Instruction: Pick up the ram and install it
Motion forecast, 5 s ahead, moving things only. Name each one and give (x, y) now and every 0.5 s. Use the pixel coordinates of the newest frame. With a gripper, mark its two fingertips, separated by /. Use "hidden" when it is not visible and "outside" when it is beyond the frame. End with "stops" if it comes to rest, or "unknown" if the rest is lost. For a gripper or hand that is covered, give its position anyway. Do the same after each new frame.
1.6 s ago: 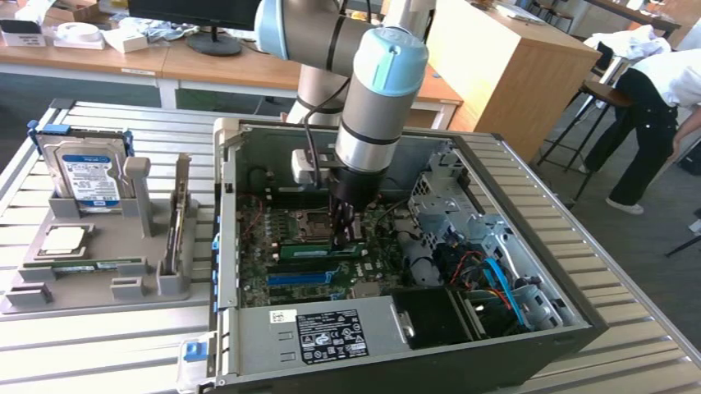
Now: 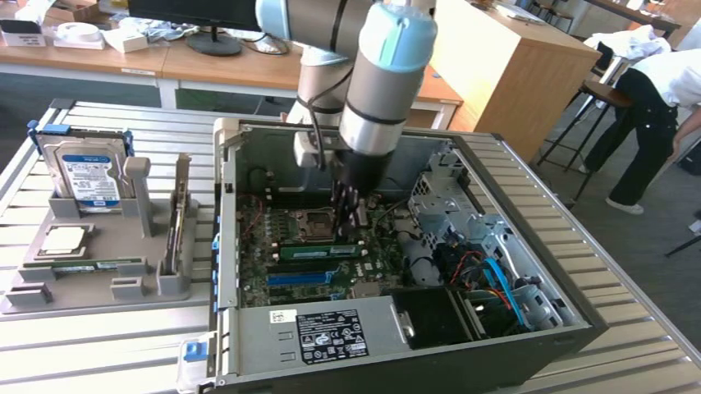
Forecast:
gripper: (337, 233)/(339, 240) (339, 223)/(342, 230) (342, 214)/(344, 222) (344, 206)/(347, 214) (347, 198)/(349, 206) (349, 191)/(351, 198) (350, 184)/(353, 192) stops

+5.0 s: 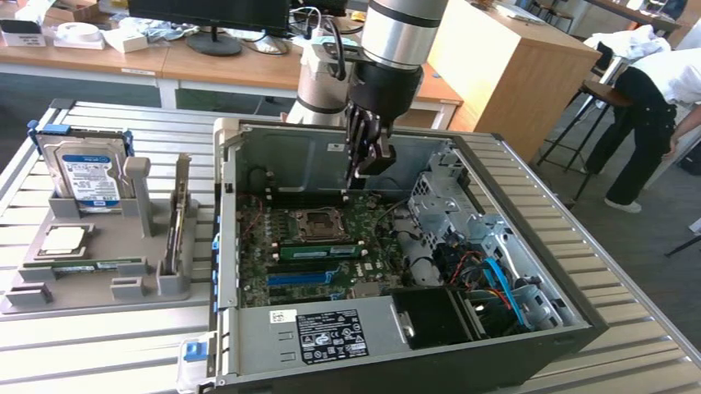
gripper: (352, 180)/(354, 187) (352, 182)/(353, 186) (353, 184)/(353, 184) (353, 184)/(353, 184) (353, 184)/(353, 184) (353, 184)/(353, 184) (358, 184)/(358, 184) (364, 184)/(364, 184) (370, 184)/(370, 184) (375, 184)/(375, 184) (378, 184)/(378, 184)

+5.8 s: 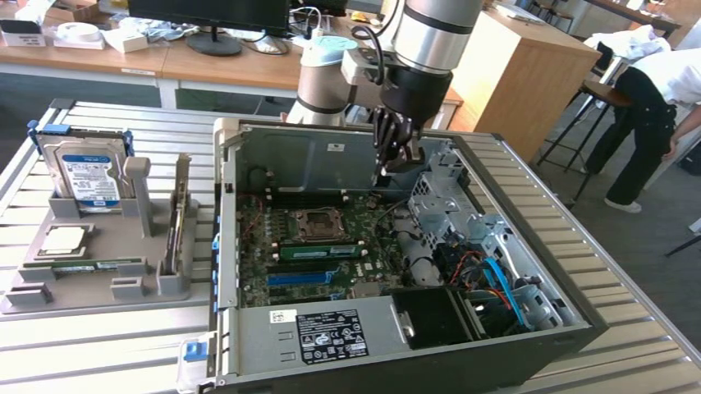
gripper: (379, 184)/(379, 184) (378, 186)/(378, 186) (377, 188)/(377, 188) (377, 189)/(377, 189) (376, 190)/(376, 191) (376, 192)/(376, 192) (376, 192)/(376, 193) (375, 193)/(375, 194) stops

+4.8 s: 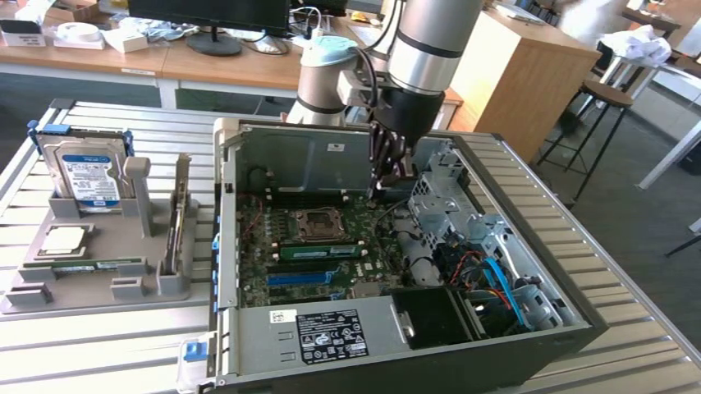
gripper: (374, 197)/(374, 197) (373, 199)/(373, 199) (372, 202)/(373, 202) (372, 204)/(372, 204) (371, 206)/(371, 206) (370, 208)/(370, 208) (369, 211)/(369, 211) (368, 214)/(368, 214) (367, 217)/(367, 217) (366, 220)/(366, 220) (365, 223)/(365, 223)

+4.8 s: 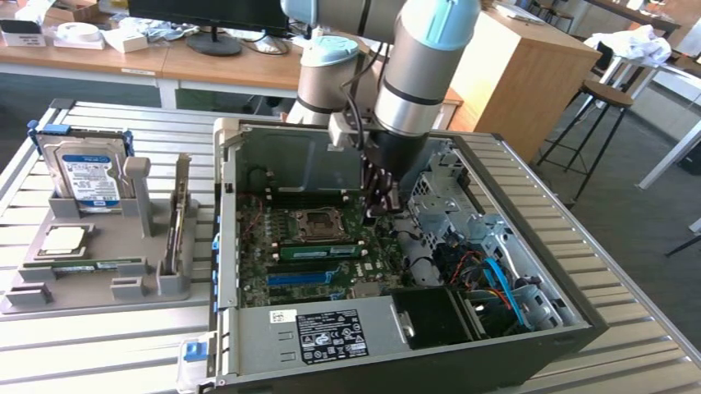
gripper: (365, 222)/(365, 222) (364, 225)/(364, 225) (363, 227)/(363, 227) (362, 229)/(363, 230) (362, 232)/(362, 232) stops

